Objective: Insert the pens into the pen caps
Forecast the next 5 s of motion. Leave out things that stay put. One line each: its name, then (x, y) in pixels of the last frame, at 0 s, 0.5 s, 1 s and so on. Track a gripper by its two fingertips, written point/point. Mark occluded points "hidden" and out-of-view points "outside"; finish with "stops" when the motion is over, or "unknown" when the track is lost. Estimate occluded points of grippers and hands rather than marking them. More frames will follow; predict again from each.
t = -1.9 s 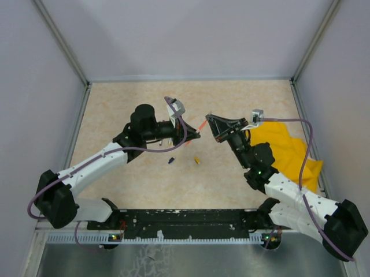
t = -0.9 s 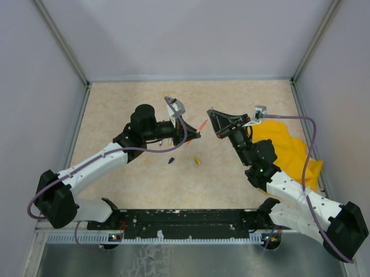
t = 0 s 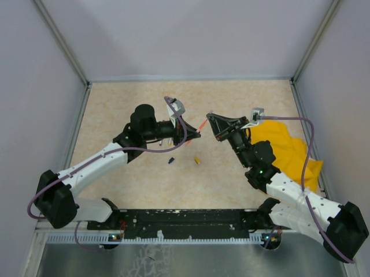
orange pen: (197, 132) (197, 132) (197, 133) (197, 133) (197, 132) (197, 132) (197, 131) (195, 129) (182, 116) (177, 111) (177, 111)
clear pen cap: (210, 113) (210, 114) (210, 115) (213, 114) (216, 114) (212, 123) (207, 132) (209, 132) hidden hidden hidden
robot's left gripper: (201, 134)/(201, 134) (201, 135)/(201, 135) (200, 136)/(200, 136) (200, 136)/(200, 136) (200, 135)/(200, 135) (200, 135)/(200, 135) (200, 134)/(200, 134) (200, 133)/(200, 133) (184, 116)/(184, 116) (181, 114)/(181, 114) (181, 114)/(181, 114)
robot's right gripper: (209, 113)/(210, 113) (209, 114)/(210, 114) (209, 116)/(209, 115) (208, 115)/(209, 115) (216, 114)/(217, 113) (208, 122)/(209, 121) (205, 133)/(205, 132) (211, 130)/(212, 128) (216, 142)/(217, 142) (220, 166)/(221, 166) (223, 177)/(224, 177)

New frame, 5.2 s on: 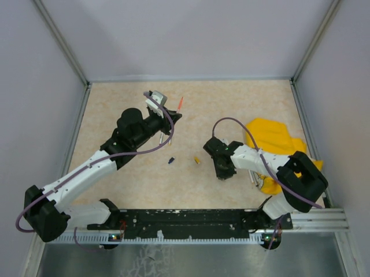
orange pen: (177, 111) (177, 111) (178, 113) (182, 118) (187, 124) (190, 127) stops
clear pen cap: hidden hidden hidden hidden (213, 112) (207, 104) (203, 104) (204, 105) (204, 106) (202, 108) (202, 110)
robot's left gripper: (181, 114)/(181, 114) (181, 114)/(181, 114) (181, 114)/(181, 114) (186, 120)/(186, 120) (192, 126)/(192, 126) (195, 129)/(195, 129) stops
robot's right gripper: (222, 178)/(224, 178) (222, 179)/(225, 179) (222, 176)/(223, 176) (216, 133)/(217, 133) (215, 109)/(215, 109) (205, 102)/(205, 102) (202, 104)/(202, 104) (204, 105)/(204, 105) (203, 106)/(203, 106) (202, 108)/(202, 108) (201, 110)/(202, 109)

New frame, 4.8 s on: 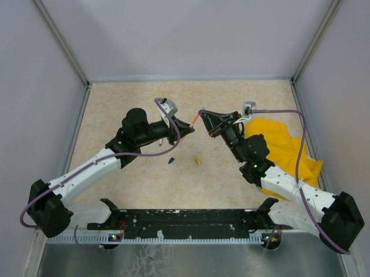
orange pen: (190, 128) (190, 128) (190, 128) (190, 128) (190, 128) (190, 128) (190, 128) (190, 131) (185, 141) (180, 150) (179, 150)
robot's left gripper: (194, 129)/(194, 129) (194, 129)/(194, 129) (194, 130)/(194, 130) (194, 128)/(194, 128) (194, 128)/(194, 128) (194, 128)/(194, 128) (194, 128)/(194, 128) (193, 131)/(193, 131) (189, 141)/(189, 141) (183, 152)/(183, 152) (182, 151)/(182, 151)
robot's right gripper: (202, 110)/(202, 109) (200, 113)/(200, 113) (197, 119)/(199, 118) (204, 122)/(209, 120) (208, 101)/(216, 101) (193, 108)/(198, 108) (195, 109)/(195, 109) (194, 114)/(195, 114) (189, 125)/(189, 125) (183, 136)/(183, 136) (182, 135)/(183, 135)

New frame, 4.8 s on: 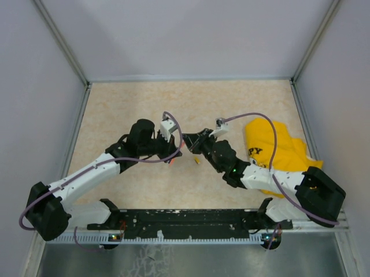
orange pen: (177, 153) (183, 144) (187, 130) (185, 125) (178, 125) (171, 126) (159, 131) (154, 134) stops
clear pen cap: hidden hidden (192, 117) (192, 111) hidden hidden hidden hidden hidden (156, 124) (156, 124)
robot's left gripper: (181, 151)/(181, 151) (187, 144)/(187, 144) (190, 132)/(190, 132) (193, 123)/(193, 123) (191, 130)/(191, 130) (168, 124)/(168, 124) (155, 131)/(155, 131) (153, 133)/(154, 133) (151, 133)/(155, 134) (148, 117)/(154, 117) (149, 122)/(156, 123)
robot's right gripper: (182, 136)/(182, 136) (186, 127)/(187, 127) (184, 128)/(189, 128) (204, 146)/(209, 145) (210, 156)/(216, 156) (211, 160)/(216, 159) (212, 162)/(218, 162) (213, 162)/(219, 162) (214, 162)/(219, 162) (218, 160)/(224, 160) (231, 162)/(238, 163)

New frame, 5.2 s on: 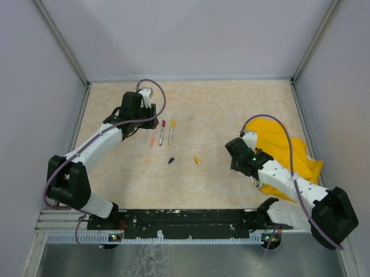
white pen: (250, 174) (250, 174) (250, 174) (247, 174) (243, 173) (239, 173) (237, 168) (234, 160) (230, 152) (223, 140) (214, 128)
robot's left gripper: (151, 121)/(158, 122) (153, 121)/(160, 122) (154, 122)/(160, 123) (155, 123)/(161, 124) (155, 123)/(161, 124) (156, 123)/(162, 124) (156, 123)/(162, 124) (156, 123)/(162, 124) (163, 123)/(169, 124) (188, 124)/(194, 129) (201, 124)/(205, 129)
robot's right gripper: (236, 163)/(243, 164) (243, 166)/(250, 168) (245, 168)/(252, 169) (246, 169)/(249, 170) (241, 169)/(244, 170) (238, 170)/(243, 171) (238, 172)/(242, 173) (239, 171)/(241, 171) (235, 157)/(236, 158) (222, 136)/(223, 136) (217, 123)/(217, 123)

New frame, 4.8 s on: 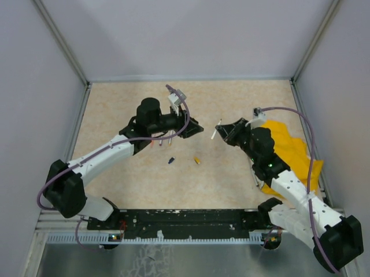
white pen: (216, 129) (210, 127) (205, 126) (203, 126) (202, 126) (190, 116) (178, 107) (168, 104) (161, 103) stops
robot's left gripper: (199, 123)/(204, 129) (202, 124)/(206, 130) (204, 127)/(206, 131) (205, 129)/(206, 130) (205, 129)/(205, 130) (196, 121)/(197, 121) (179, 108)/(179, 108) (170, 105)/(170, 105) (164, 105)/(164, 105) stops
robot's right gripper: (217, 126)/(218, 126) (211, 122)/(212, 122) (206, 123)/(206, 123) (203, 123)/(204, 123) (203, 123)/(205, 123) (211, 128)/(215, 127) (206, 152)/(211, 151) (192, 155)/(196, 153) (195, 162)/(199, 159) (196, 161)/(197, 160) (191, 170)/(192, 169)

